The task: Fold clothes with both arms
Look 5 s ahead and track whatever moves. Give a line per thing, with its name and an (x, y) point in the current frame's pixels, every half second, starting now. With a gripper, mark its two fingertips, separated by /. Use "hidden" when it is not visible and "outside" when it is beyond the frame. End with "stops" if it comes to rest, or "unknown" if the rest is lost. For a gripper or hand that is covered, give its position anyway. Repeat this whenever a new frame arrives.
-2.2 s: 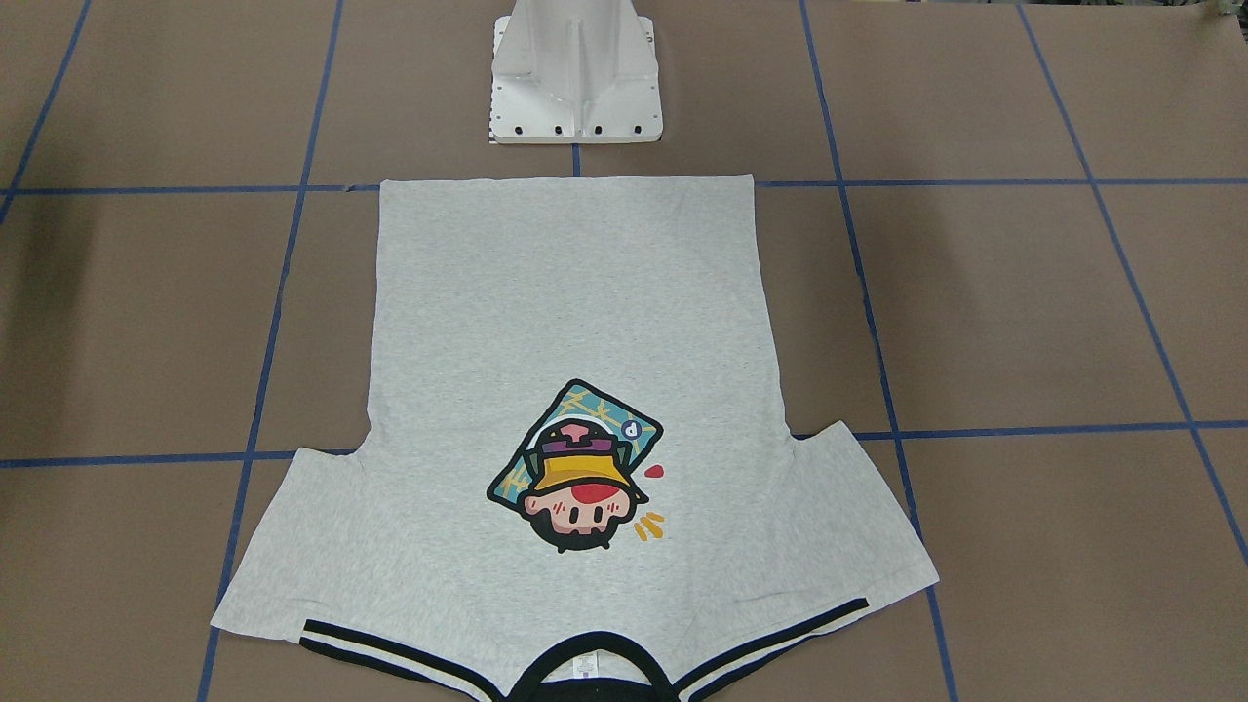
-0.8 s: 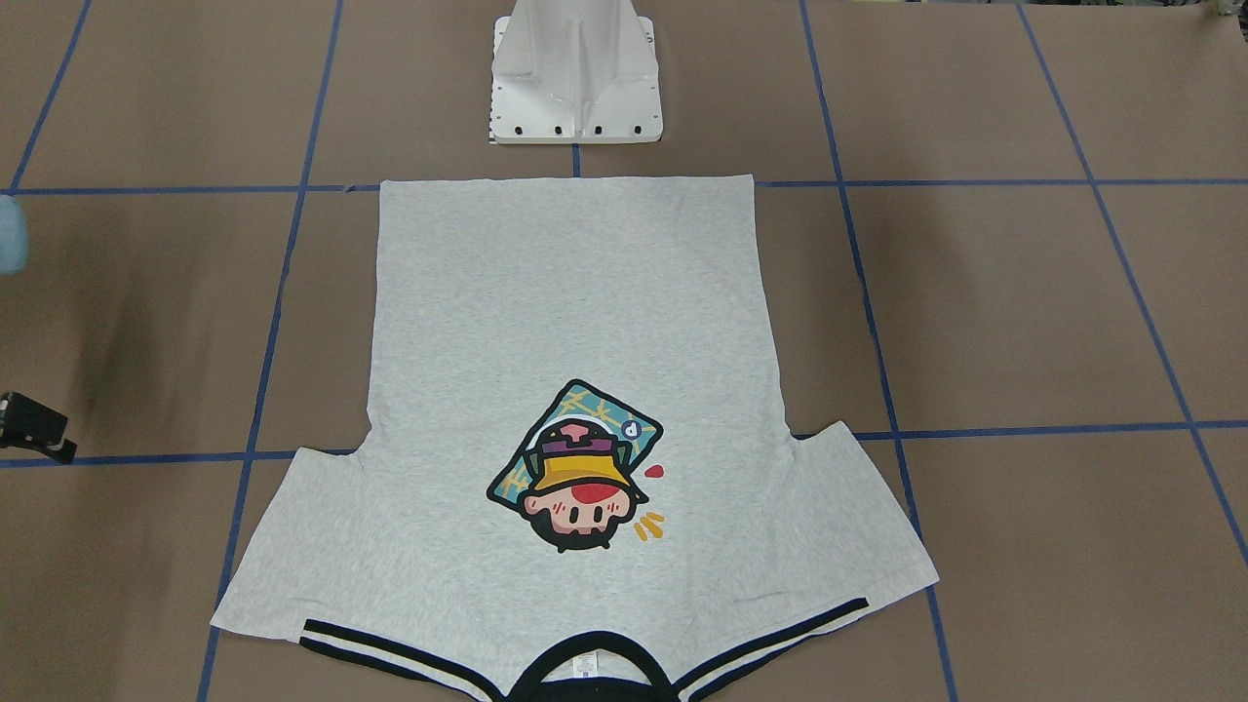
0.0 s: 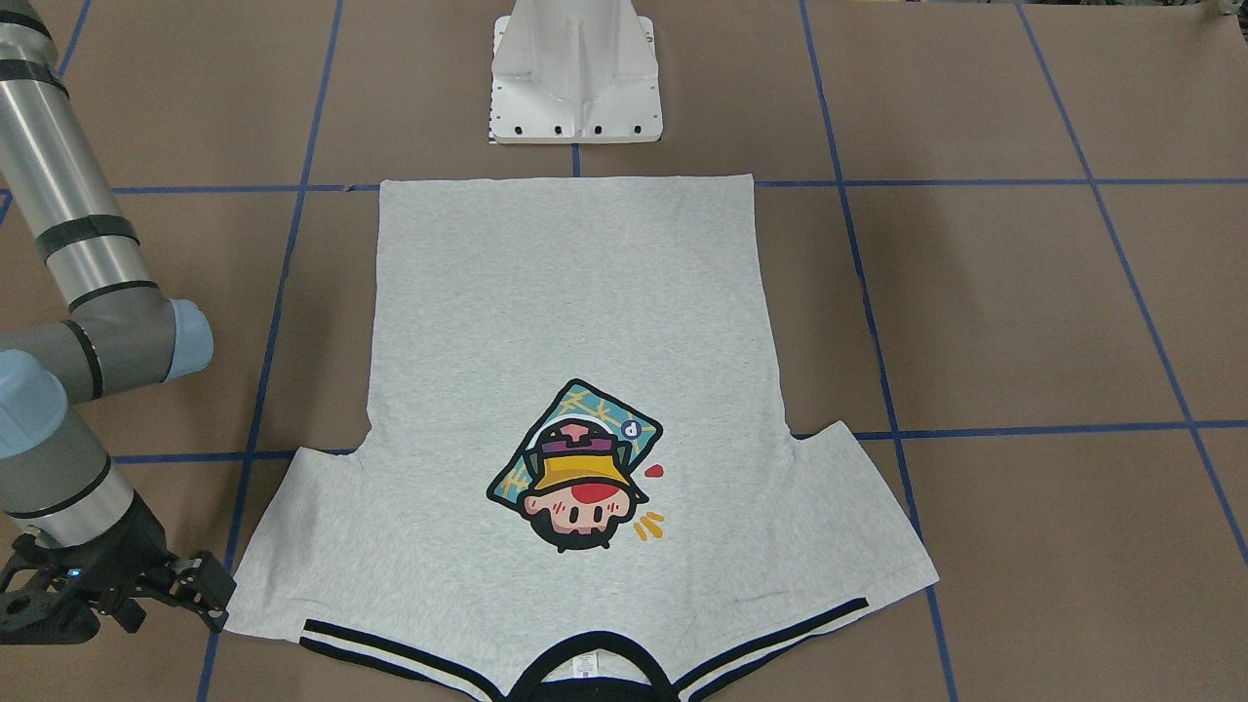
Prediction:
robot's right gripper: (221, 626)/(143, 626) (253, 645)/(183, 638) (244, 643)/(203, 638) (227, 632)/(198, 629) (212, 624)/(208, 623) (210, 630)/(191, 628) (230, 636)/(178, 622) (232, 641)/(189, 629) (216, 638)/(216, 638) (252, 618)/(252, 618) (384, 570)/(383, 570)

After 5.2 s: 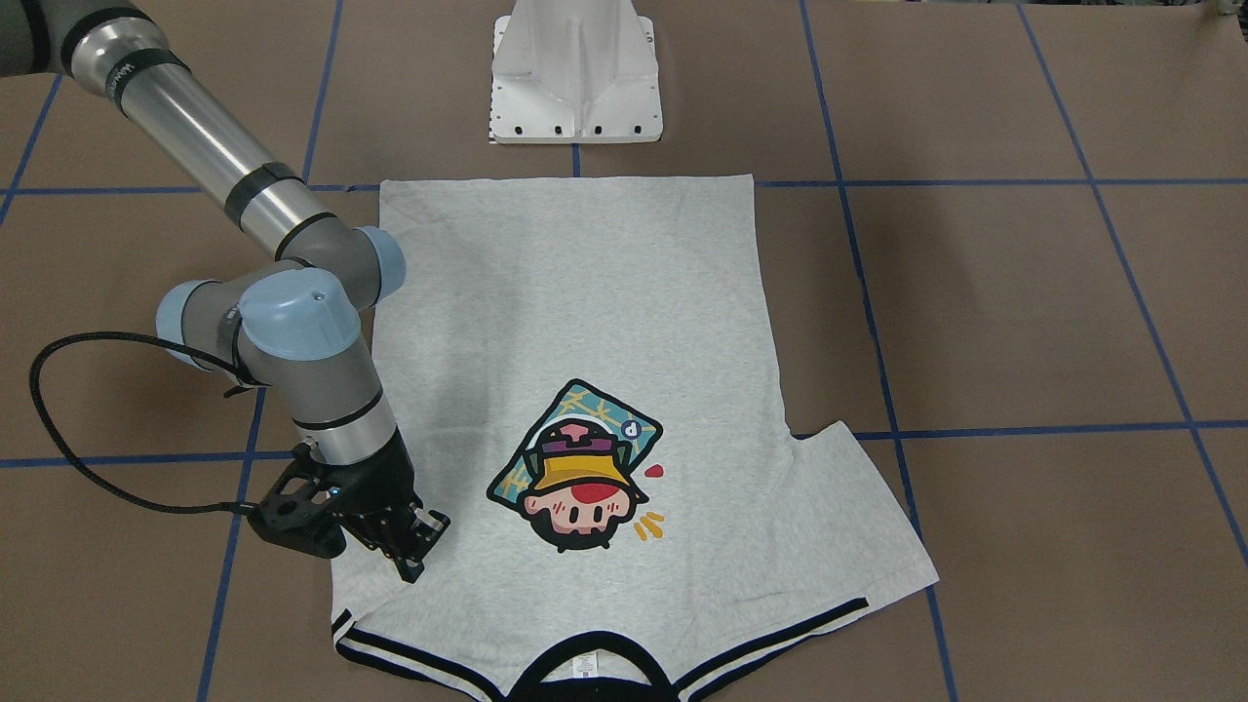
robot's left gripper: outside outside outside outside (1213, 398)/(1142, 397) (1067, 499)/(1010, 506) (979, 554)/(934, 564) (951, 575)/(920, 582) (941, 578)/(915, 584) (928, 581)/(924, 582) (880, 570)/(879, 570)
robot's right gripper: (414, 576)/(414, 576) (451, 606)/(450, 606) (437, 624)/(436, 624) (484, 637)/(439, 615) (499, 576)/(428, 547) (435, 496)/(367, 476) (402, 478)/(336, 459) stops

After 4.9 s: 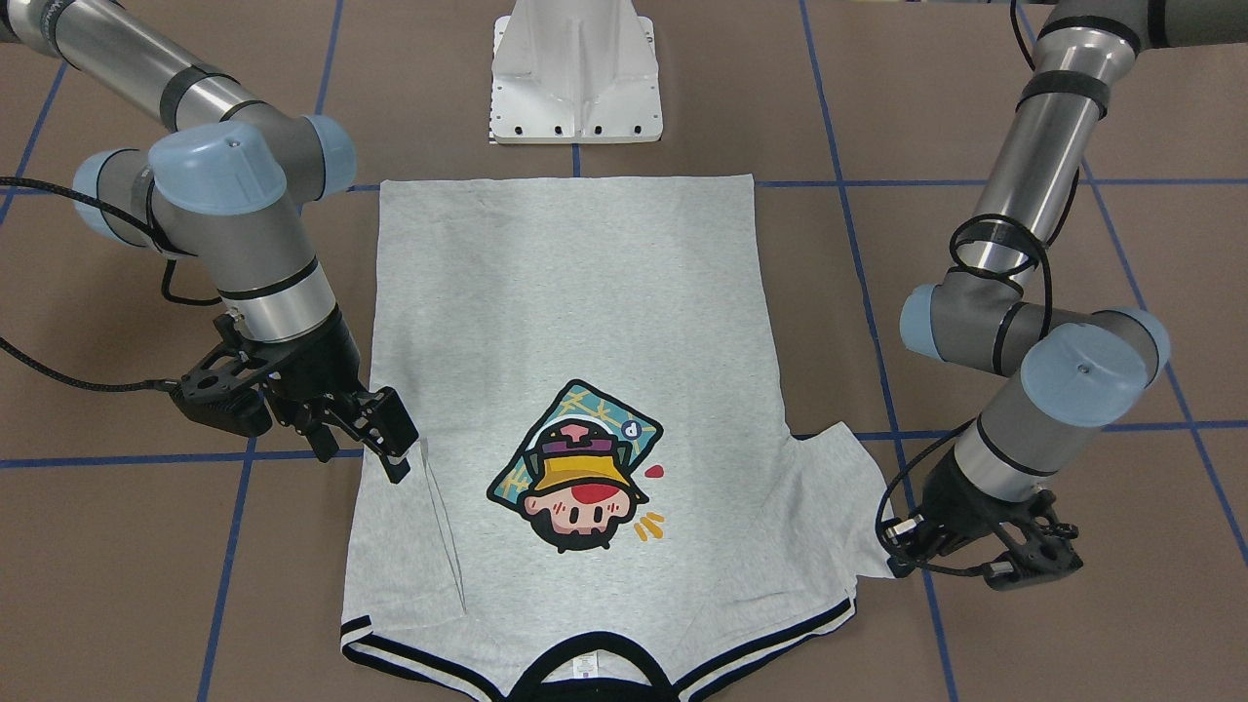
robot's left gripper: (896, 576)/(896, 576) (801, 557)/(801, 557) (756, 592)/(755, 592) (735, 606)/(735, 606) (741, 600)/(713, 607) (744, 542)/(707, 547) (776, 387)/(740, 384) (784, 339)/(745, 333) stops
robot's right gripper: (399, 477)/(334, 458) (398, 478)/(332, 459) (394, 479)/(329, 459) (393, 479)/(328, 459) (391, 476)/(326, 456) (402, 387)/(337, 371) (407, 263)/(351, 246) (397, 225)/(354, 204) (403, 215)/(364, 189) (406, 205)/(372, 182) (405, 198)/(381, 181)

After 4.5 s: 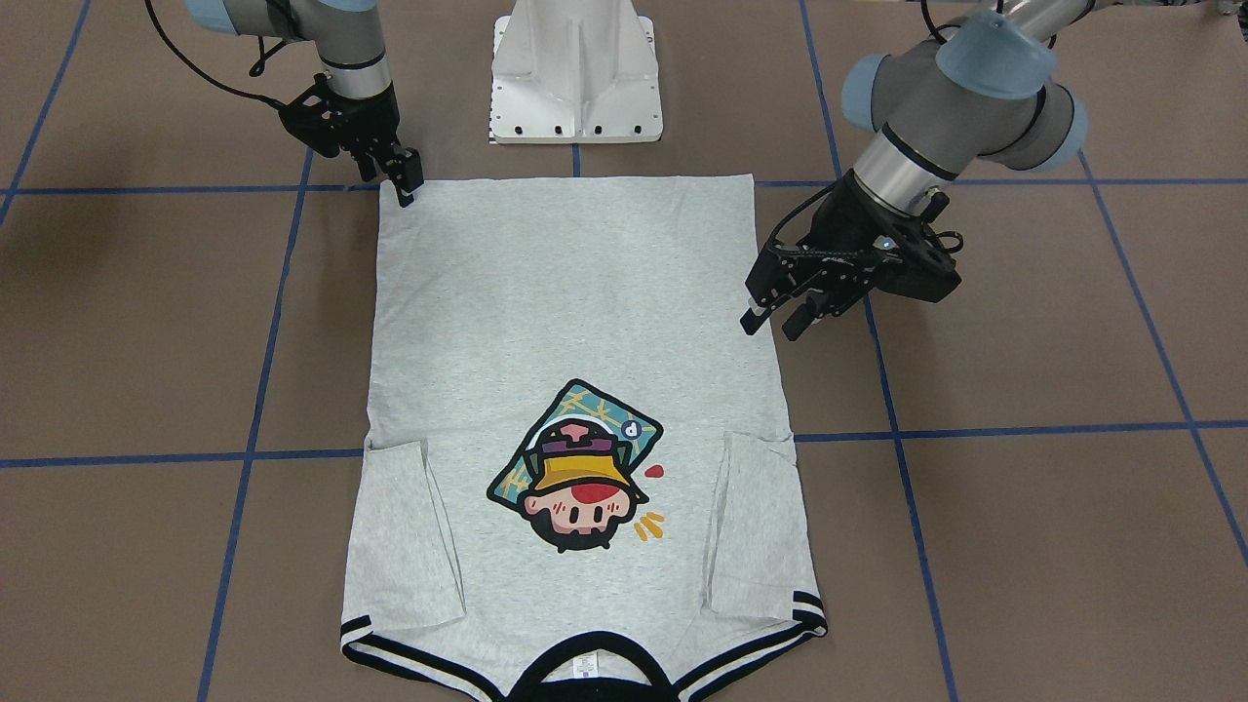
robot's left gripper: (783, 340)/(744, 334) (785, 343)/(745, 337) (780, 338)/(740, 333) (755, 269)/(720, 268) (764, 202)/(726, 209) (762, 186)/(729, 197) (760, 184)/(730, 194) (758, 182)/(732, 192) (754, 179)/(731, 187) (751, 177)/(731, 184) (743, 178)/(738, 180)
robot's right gripper: (406, 206)/(371, 183) (406, 199)/(380, 180) (393, 187)/(392, 186) (393, 169)/(392, 169) (398, 159)/(396, 158) (399, 158)/(398, 157) stops

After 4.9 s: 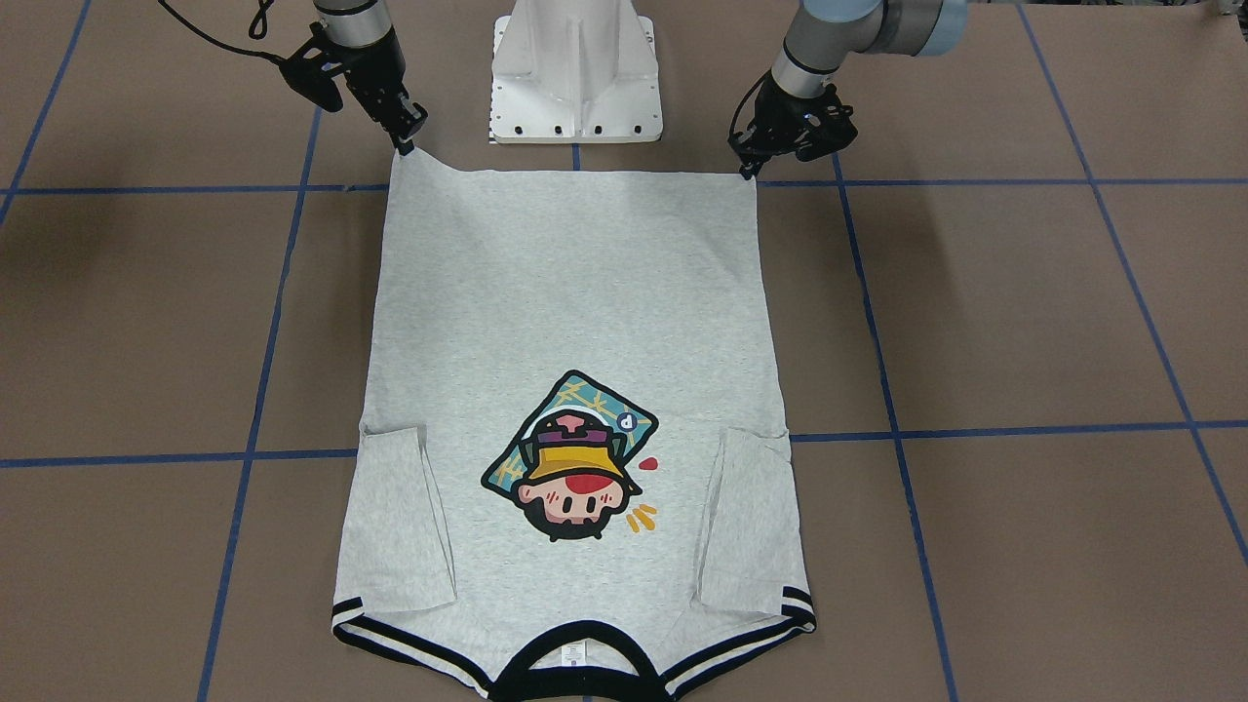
grey cartoon T-shirt: (575, 435) (574, 414) (574, 393) (573, 385) (574, 401) (574, 436) (576, 467) (578, 472) (580, 477) stops
robot's left gripper: (748, 178)/(735, 182) (725, 154)/(724, 155) (704, 107)/(703, 107) (706, 102)/(705, 102) (717, 211)/(716, 211) (762, 341)/(761, 342) (795, 407)/(794, 407) (807, 480)/(806, 481) (819, 516)/(818, 516) (820, 536)/(819, 536) (822, 540)/(821, 540)
robot's right gripper: (407, 154)/(405, 153) (406, 150)/(405, 149) (402, 127)/(401, 126) (394, 135)/(393, 134) (377, 235)/(375, 235) (360, 380)/(358, 379) (341, 480)/(340, 479) (356, 532)/(355, 531) (346, 552)/(344, 551) (342, 557)/(341, 556) (339, 569)/(338, 567)

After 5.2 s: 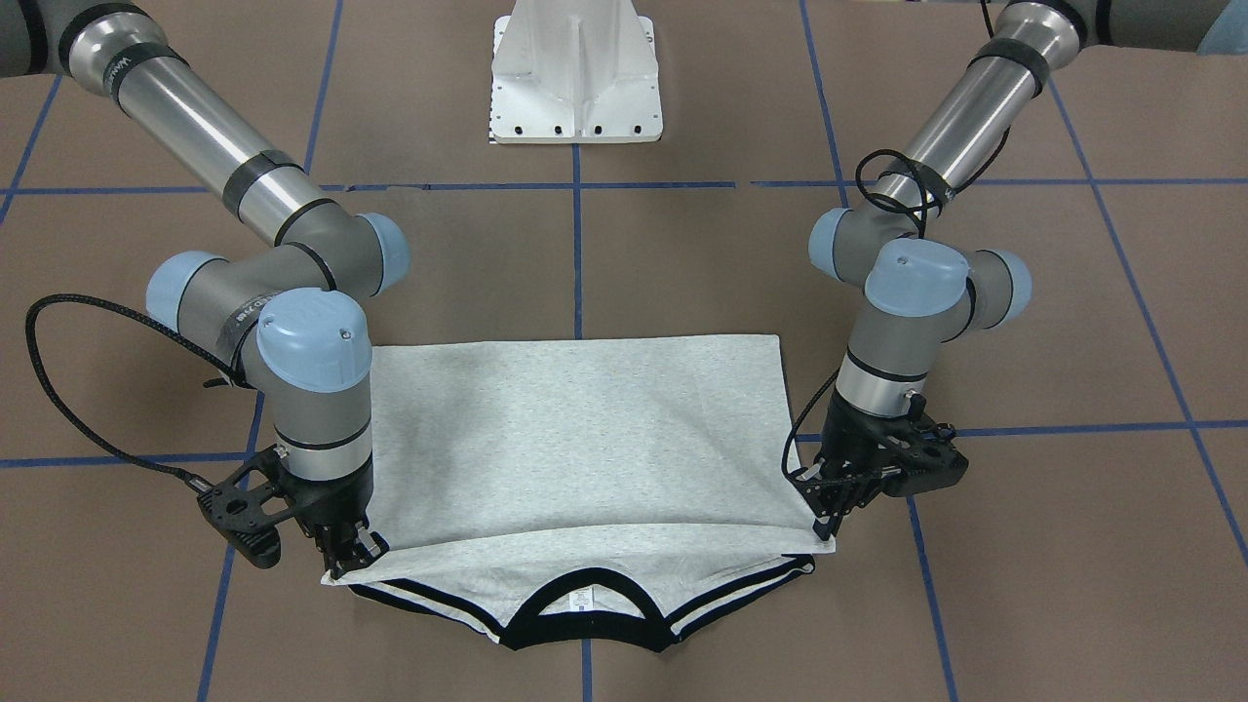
robot's left gripper: (823, 540)/(821, 541) (854, 541)/(818, 550) stops
robot's right gripper: (340, 572)/(337, 569) (349, 597)/(311, 562) (365, 494)/(324, 461) (393, 403)/(354, 374) (401, 382)/(363, 356) (388, 368)/(366, 354) (378, 332)/(378, 332) (376, 296)/(375, 296) (391, 340)/(370, 328) (394, 372)/(364, 354) (392, 381)/(368, 366)

